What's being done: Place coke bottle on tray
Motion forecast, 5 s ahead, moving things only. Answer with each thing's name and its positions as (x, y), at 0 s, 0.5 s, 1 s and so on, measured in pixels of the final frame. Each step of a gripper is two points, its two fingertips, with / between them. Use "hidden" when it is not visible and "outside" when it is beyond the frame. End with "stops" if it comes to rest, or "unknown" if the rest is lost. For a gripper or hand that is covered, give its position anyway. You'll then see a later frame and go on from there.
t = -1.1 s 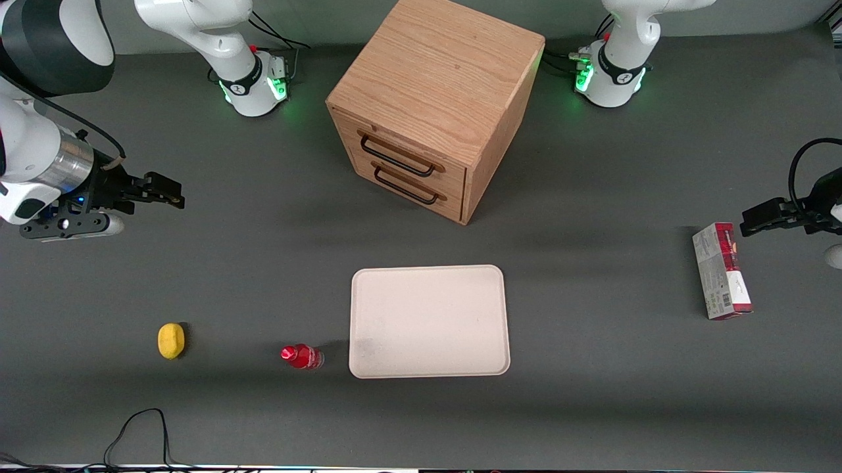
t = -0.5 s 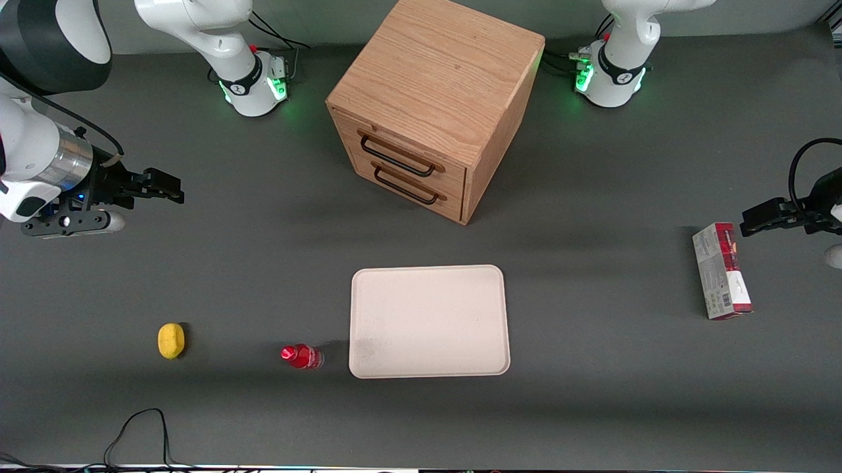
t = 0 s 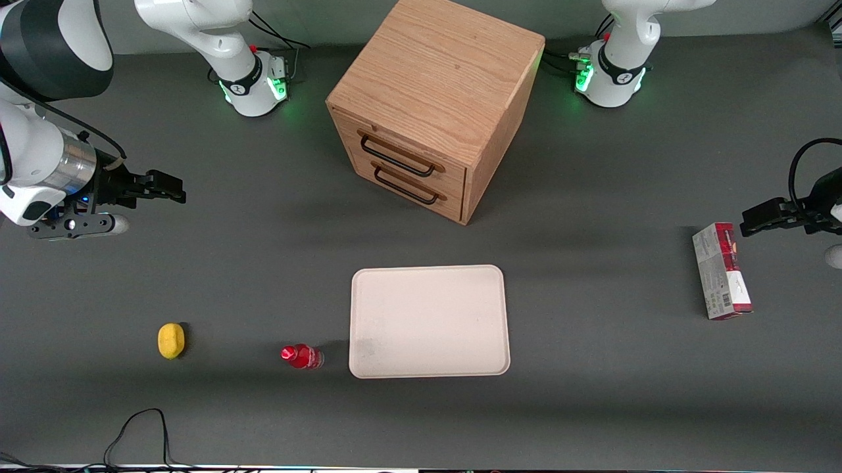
red coke bottle: (301, 356) (301, 356) (301, 356) (301, 356) (301, 356) (301, 356) (301, 356) (301, 356) (297, 348) (287, 332) (255, 270)
gripper: (138, 204)/(183, 199) (155, 222)/(201, 218) (210, 272)/(257, 272) (226, 308)/(269, 311) (255, 337)/(295, 341) (270, 347)/(309, 349) (273, 352)/(311, 354) (283, 351)/(305, 353) (286, 347)/(299, 349) (270, 328)/(284, 329) (230, 263)/(247, 264)

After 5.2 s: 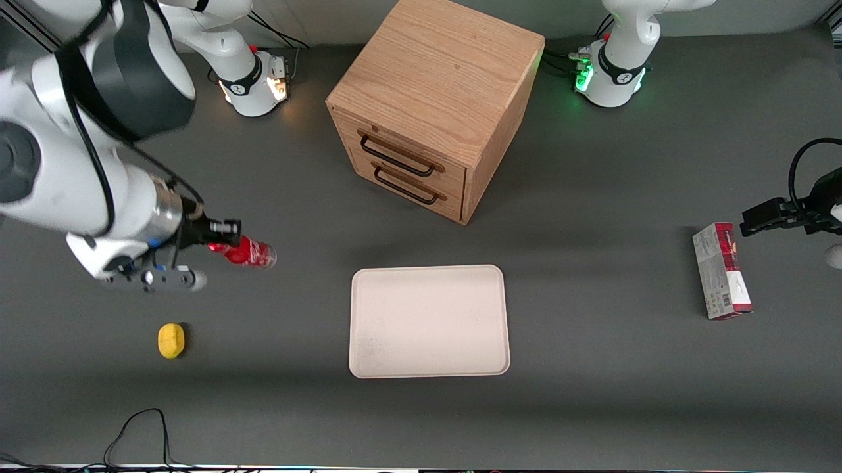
red coke bottle: (245, 251) (260, 255) (320, 308) (353, 336) (358, 342) (362, 345) stops
gripper: (221, 242)/(238, 242) (237, 242)/(253, 243) (317, 307)/(331, 311) (342, 322)/(355, 326) (347, 330)/(359, 334) (347, 333)/(363, 338) (335, 330)/(373, 343) (317, 314)/(358, 324) (230, 269)/(275, 270) (173, 221)/(218, 218) (137, 183)/(183, 179)

